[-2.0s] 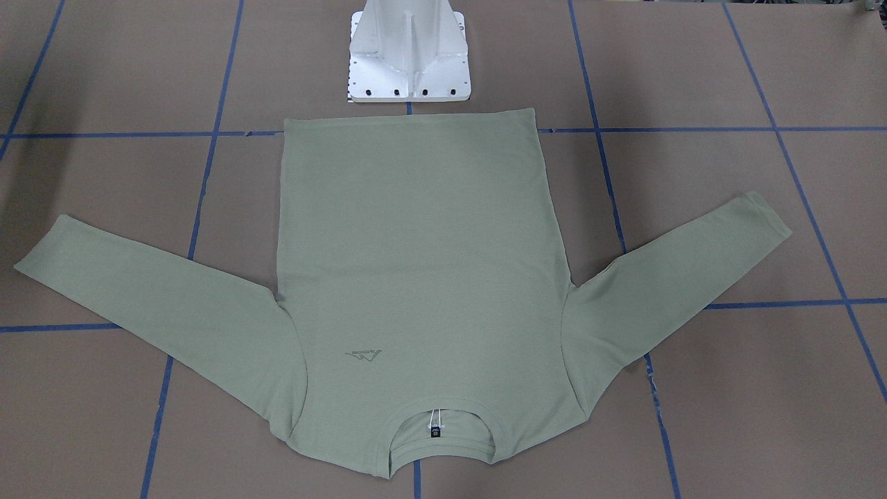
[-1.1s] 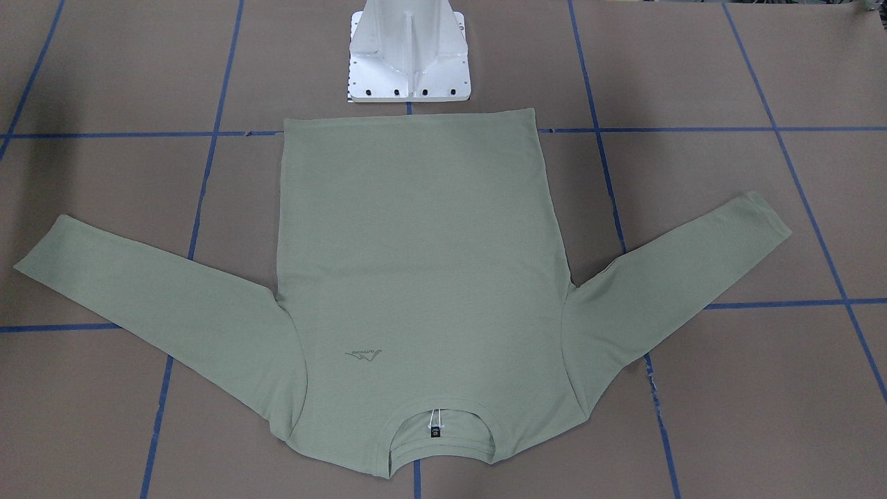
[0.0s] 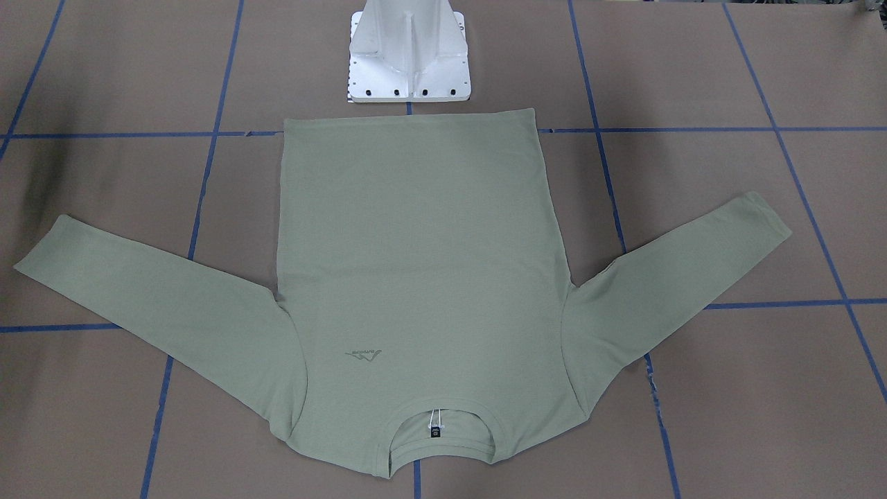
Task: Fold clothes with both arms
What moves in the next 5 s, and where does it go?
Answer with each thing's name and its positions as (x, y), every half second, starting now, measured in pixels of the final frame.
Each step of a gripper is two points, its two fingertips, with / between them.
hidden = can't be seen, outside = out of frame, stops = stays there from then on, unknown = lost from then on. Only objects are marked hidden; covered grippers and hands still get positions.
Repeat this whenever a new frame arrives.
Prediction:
robot's right gripper: outside (27, 254)/outside (46, 260)/(6, 266) (47, 259)/(11, 265) (43, 262)/(17, 266) (31, 265)/(29, 265) (25, 267)/(16, 268) (32, 276)/(4, 280) stops

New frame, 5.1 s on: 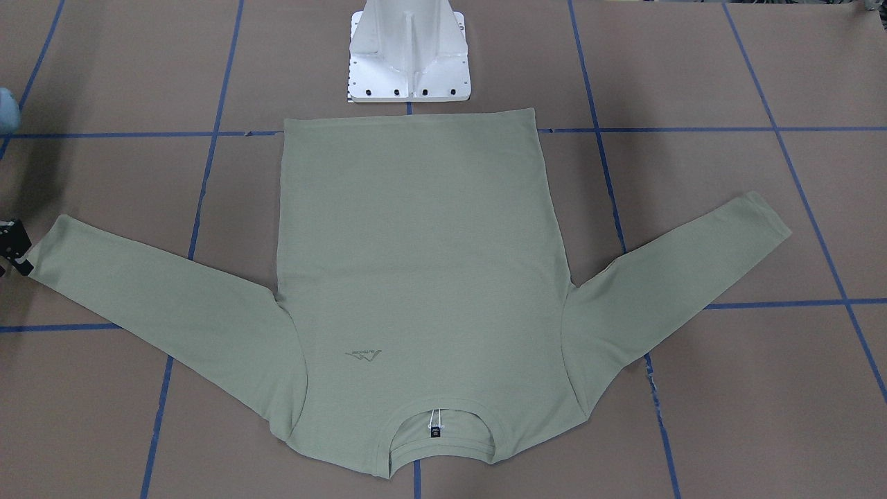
green long-sleeve shirt: (417, 290) (417, 290) (417, 290) (417, 290) (417, 290) (417, 290) (419, 290) (421, 290) (424, 290) (432, 290) (443, 290)
robot's right gripper: (29, 273)/(2, 277) (30, 273)/(5, 276) (33, 272)/(11, 275) (33, 270)/(14, 273) (31, 269)/(16, 272) (29, 269)/(16, 271) (23, 270)/(23, 270) (34, 263)/(34, 263) (55, 242)/(54, 242) (153, 242)/(153, 242) (375, 265)/(374, 265)

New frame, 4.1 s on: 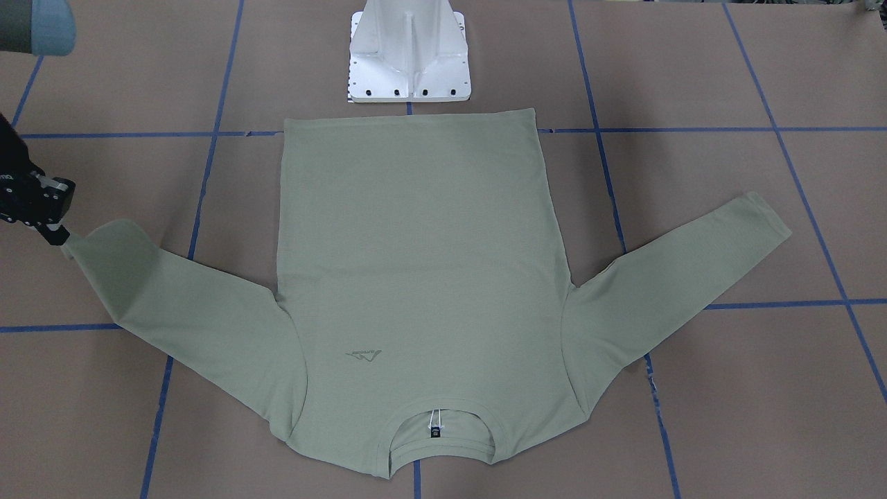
green long-sleeve shirt: (424, 290) (435, 290) (445, 290) (456, 290) stops
robot's left gripper: outside outside outside outside outside outside outside outside outside/(862, 189) (844, 210)/(817, 202) (805, 225)/(782, 218)
robot's right gripper: (65, 241)/(65, 241) (202, 249)/(202, 249) (422, 264)/(421, 264) (513, 247)/(513, 247) (544, 243)/(544, 243) (571, 253)/(559, 251) (608, 266)/(541, 255) (497, 295)/(423, 287) (261, 283)/(182, 296) (150, 246)/(69, 265) (139, 241)/(59, 259)

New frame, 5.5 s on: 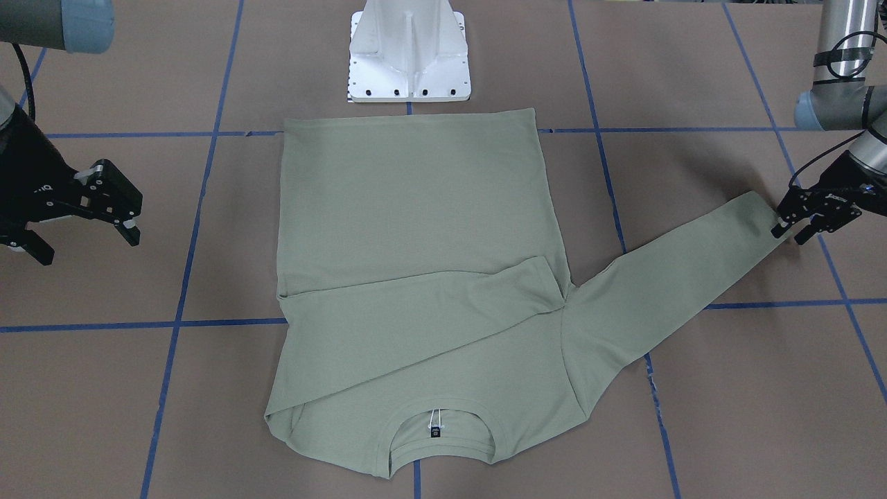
green long-sleeve shirt: (460, 290) (460, 290) (460, 290) (460, 290) (460, 290) (460, 290) (459, 290) (455, 290) (450, 291) (438, 292) (432, 292)
robot's left gripper: (796, 242)/(774, 236) (799, 234)/(777, 227) (798, 233)/(778, 227) (796, 233)/(776, 227) (792, 233)/(773, 227) (786, 231)/(778, 229) (774, 226)/(773, 226) (760, 223)/(759, 222) (717, 230)/(716, 230) (553, 257)/(552, 257) (372, 287)/(371, 287)

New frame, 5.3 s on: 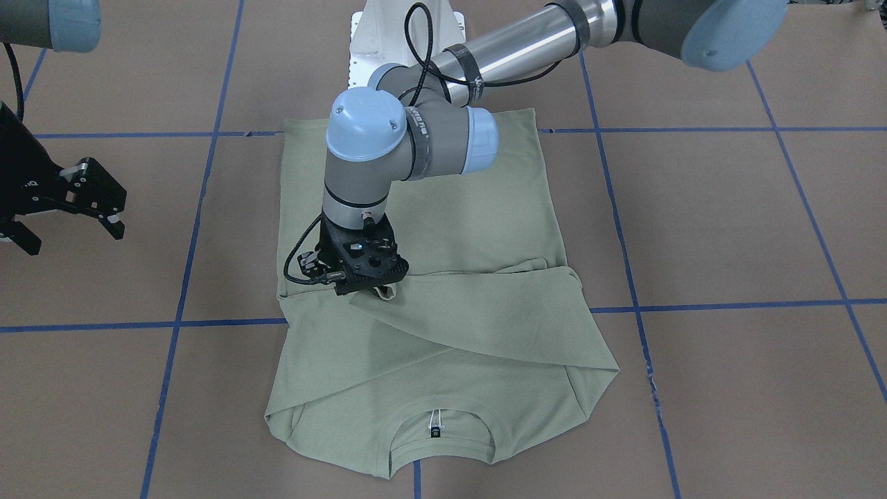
robot's left gripper: (342, 289)/(341, 289) (320, 279)/(307, 283) (336, 270)/(284, 280) (439, 242)/(386, 239) (528, 171)/(479, 162) (518, 136)/(491, 134) (526, 117)/(506, 118) (538, 109)/(518, 112) stops
robot's right gripper: (120, 235)/(42, 249) (119, 235)/(42, 249) (133, 232)/(57, 245) (237, 218)/(173, 225) (314, 167)/(264, 171) (308, 124)/(267, 126) (314, 108)/(278, 111) stops

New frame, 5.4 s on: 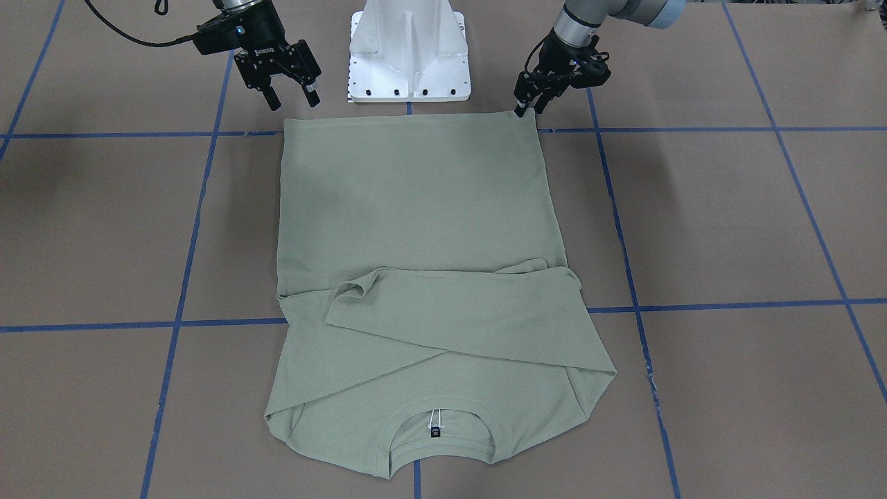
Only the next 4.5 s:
robot's left gripper: (536, 113)/(518, 116) (527, 115)/(519, 117) (521, 114)/(520, 114) (511, 99)/(510, 99) (508, 95)/(507, 95) (508, 94)/(507, 94) (508, 94)/(507, 94) (508, 94)/(507, 94) (508, 95)/(507, 95) (506, 79)/(505, 79)
robot's right gripper: (315, 108)/(279, 111) (315, 108)/(279, 111) (315, 108)/(280, 111) (305, 123)/(277, 118) (303, 128)/(275, 122) (303, 130)/(276, 124) (303, 130)/(278, 126) (302, 132)/(280, 128) (299, 130)/(290, 128) (295, 117)/(294, 116)

